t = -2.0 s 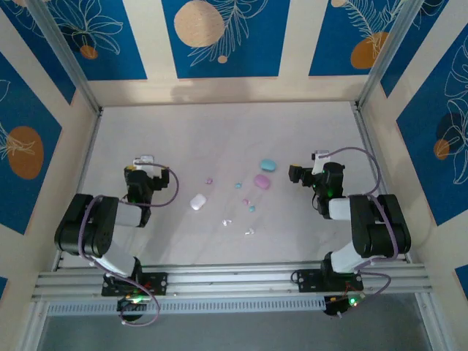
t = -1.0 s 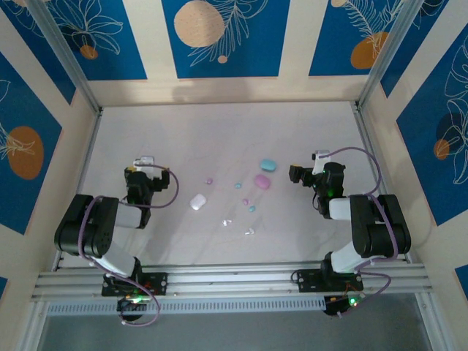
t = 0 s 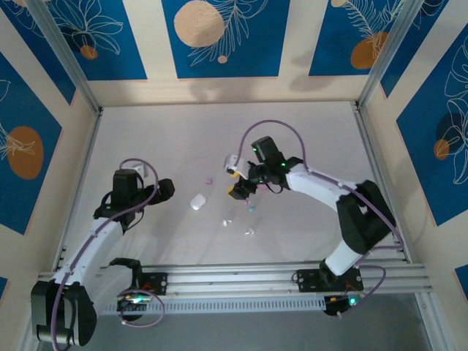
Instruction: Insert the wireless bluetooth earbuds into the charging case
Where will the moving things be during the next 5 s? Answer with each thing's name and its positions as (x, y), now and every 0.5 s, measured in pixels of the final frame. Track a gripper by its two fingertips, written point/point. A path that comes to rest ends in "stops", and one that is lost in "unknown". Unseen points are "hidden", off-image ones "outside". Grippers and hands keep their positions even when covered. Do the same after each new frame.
white charging case: (198, 202) (198, 202) (198, 202) (197, 204) (199, 208) (198, 207) (208, 177) (216, 162) stops
robot's left gripper: (147, 191)/(169, 184) (137, 197)/(162, 188) (137, 197)/(161, 188) (136, 196)/(161, 188) (136, 196)/(161, 188) (136, 196)/(161, 188) (166, 176)/(182, 171) (203, 162)/(210, 164) (213, 166)/(218, 168) stops
robot's right gripper: (228, 191)/(232, 176) (207, 202)/(204, 185) (199, 204)/(194, 188) (201, 210)/(196, 196) (205, 215)/(202, 202) (202, 212)/(200, 203) (211, 185)/(212, 173) (218, 170)/(220, 157) stops

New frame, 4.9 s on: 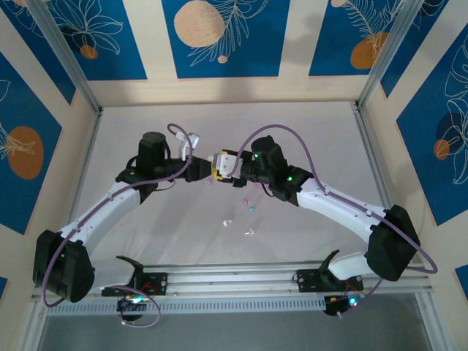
white charging case: (215, 162) (213, 157) (210, 152) (210, 152) (211, 152) (210, 152) (206, 153) (200, 152) (194, 152) stops
robot's left gripper: (216, 166)/(218, 167) (213, 163)/(215, 165) (210, 152)/(212, 156) (213, 153)/(214, 157) (213, 154)/(215, 158) (214, 156)/(216, 161) (206, 157)/(208, 161) (201, 155)/(204, 160) (195, 155)/(198, 159) stops
robot's right gripper: (215, 171)/(217, 159) (223, 164)/(230, 145) (226, 154)/(232, 146) (217, 155)/(223, 148) (215, 154)/(223, 149) (218, 144)/(228, 139) (253, 135)/(264, 135) (249, 207)/(259, 210) (220, 211)/(230, 209) (219, 219)/(229, 215) (219, 225)/(229, 220)

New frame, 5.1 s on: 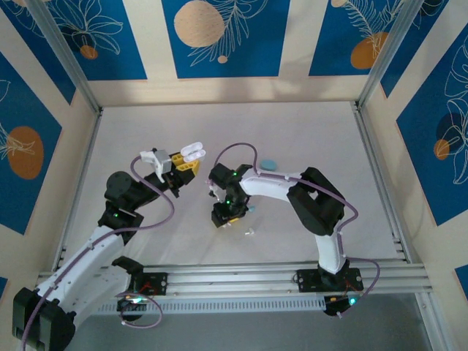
white charging case: (193, 153) (193, 153) (191, 152) (191, 151) (192, 151) (194, 151) (195, 151) (214, 156) (221, 157) stops
robot's left gripper: (195, 156)/(198, 160) (195, 156)/(198, 160) (193, 155)/(196, 159) (193, 155)/(196, 159) (193, 155)/(196, 159) (192, 155)/(196, 159) (197, 155)/(200, 159) (218, 161)/(221, 165) (223, 161)/(225, 165) stops
robot's right gripper: (219, 226)/(230, 221) (222, 229)/(233, 224) (220, 225)/(230, 221) (221, 227)/(230, 223) (222, 227)/(230, 223) (222, 225)/(229, 223) (242, 178)/(249, 178) (243, 144)/(251, 142) (227, 148)/(234, 145) (223, 150)/(230, 147) (222, 155)/(228, 151)

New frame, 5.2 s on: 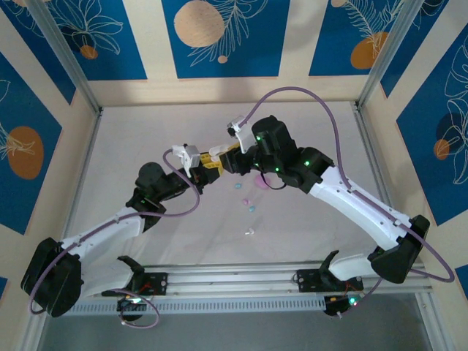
white earbud: (250, 232) (250, 232) (250, 232) (250, 232) (250, 232) (250, 232) (247, 231) (242, 229) (238, 228) (233, 225) (230, 223)
robot's left gripper: (222, 158)/(224, 162) (222, 157)/(224, 161) (221, 157)/(224, 161) (219, 158)/(221, 162) (216, 156)/(218, 161) stops
robot's right gripper: (221, 157)/(229, 151) (219, 157)/(232, 149) (223, 152)/(233, 148) (246, 140)/(259, 137) (261, 199)/(273, 204) (252, 230)/(264, 235) (248, 231)/(258, 235) (243, 227)/(252, 230) (233, 224)/(242, 226) (228, 228)/(237, 228) (235, 226)/(243, 225)

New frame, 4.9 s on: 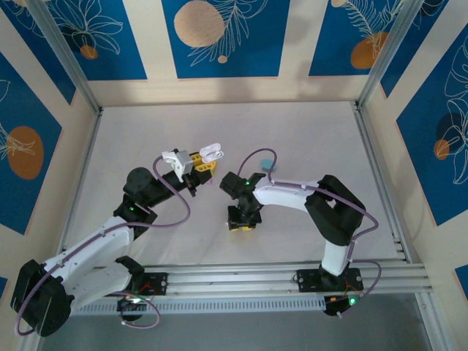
white earbud: (230, 223) (232, 225) (234, 226) (237, 226) hidden hidden (243, 230) (243, 230) (243, 230) hidden hidden
robot's right gripper: (235, 228)/(243, 228) (226, 218)/(235, 217) (223, 227)/(231, 223) (231, 226)/(238, 222) (241, 229)/(249, 226) (245, 232)/(253, 230) (237, 227)/(248, 223) (237, 228)/(246, 224) (238, 229)/(246, 225) (239, 228)/(246, 225) (241, 207)/(247, 205)

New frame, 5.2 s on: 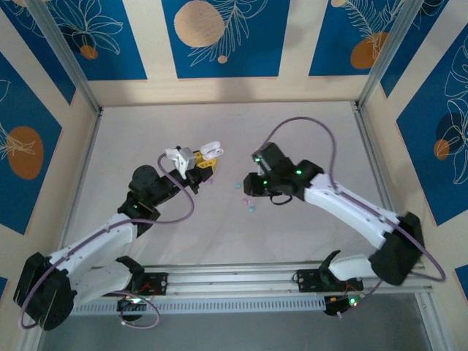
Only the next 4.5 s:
white charging case: (212, 151) (227, 151) (239, 152) (238, 151) (236, 150) (236, 150) (235, 149) (234, 147) (232, 144) (232, 143)
white earbud: (218, 151) (233, 152) hidden hidden hidden hidden hidden hidden hidden (238, 143)
robot's left gripper: (213, 155)/(216, 159) (233, 158)/(236, 162) (240, 155)/(243, 159) (239, 155)/(243, 159) (238, 153)/(242, 157) (238, 153)/(241, 156) (238, 153)/(241, 156) (237, 152)/(240, 155) (233, 148)/(237, 151) (233, 148)/(237, 151)
robot's right gripper: (247, 188)/(254, 188) (258, 154)/(264, 156) (242, 149)/(248, 151) (234, 146)/(239, 147) (231, 150)/(237, 151) (230, 147)/(236, 147) (228, 146)/(234, 146) (228, 146)/(234, 145) (229, 147)/(235, 146) (231, 149)/(237, 148)

